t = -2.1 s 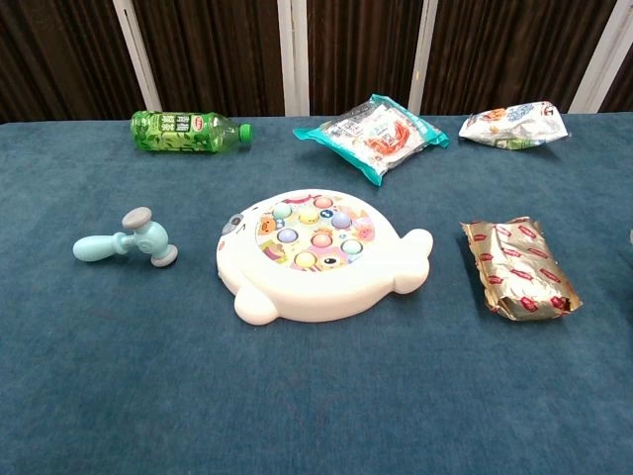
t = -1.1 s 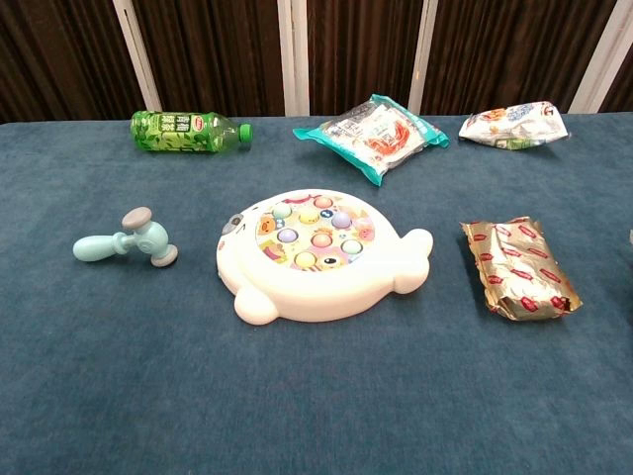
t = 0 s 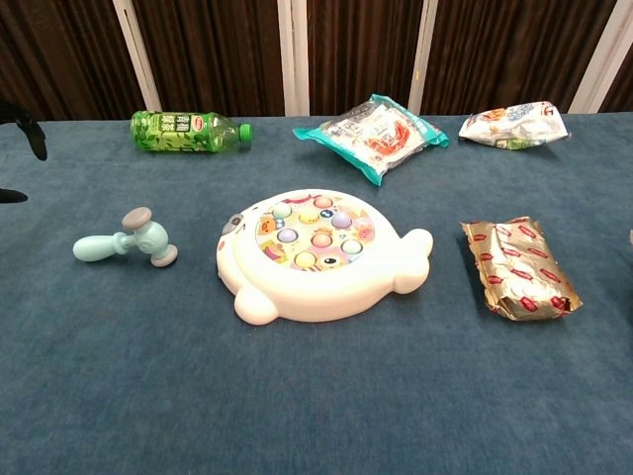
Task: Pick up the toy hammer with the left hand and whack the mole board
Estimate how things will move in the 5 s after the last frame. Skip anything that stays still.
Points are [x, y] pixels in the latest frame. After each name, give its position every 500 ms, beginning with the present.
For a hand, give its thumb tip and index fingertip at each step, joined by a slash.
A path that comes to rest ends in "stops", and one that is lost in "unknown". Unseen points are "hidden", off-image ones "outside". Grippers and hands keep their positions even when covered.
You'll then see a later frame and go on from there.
light blue toy hammer: [129, 241] [129, 241] [129, 241] [129, 241] [129, 241] [129, 239] [128, 236] [124, 213] [147, 163] [199, 149] [232, 164]
left robot hand: [27, 198]/[44, 159] [69, 236]/[81, 207] [112, 240]/[121, 221] [127, 246]/[134, 220] [130, 247]/[136, 222] [135, 246]/[140, 222] [138, 243]/[143, 222] [135, 219]/[139, 196] [159, 171]/[165, 145] [210, 156]/[220, 134] [243, 171]/[256, 150]

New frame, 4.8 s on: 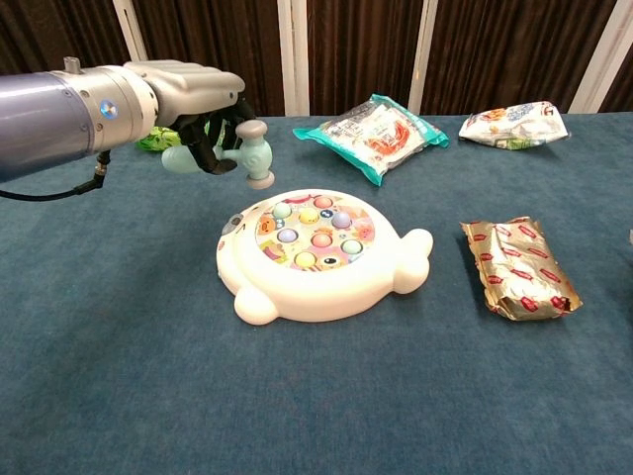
light blue toy hammer: [226, 156] [241, 175] [251, 181] [274, 174] [282, 182] [286, 179] [221, 151] [137, 194] [108, 238] [99, 257] [99, 257]
left robot hand: [237, 163]/[250, 142] [251, 183]/[264, 163] [262, 189]/[276, 168] [285, 182]/[300, 160] [294, 191]/[308, 169] [297, 187]/[312, 164] [234, 158]/[246, 135] [148, 201]/[161, 177] [119, 245]/[132, 223] [109, 271]/[124, 242] [101, 269]/[117, 237]

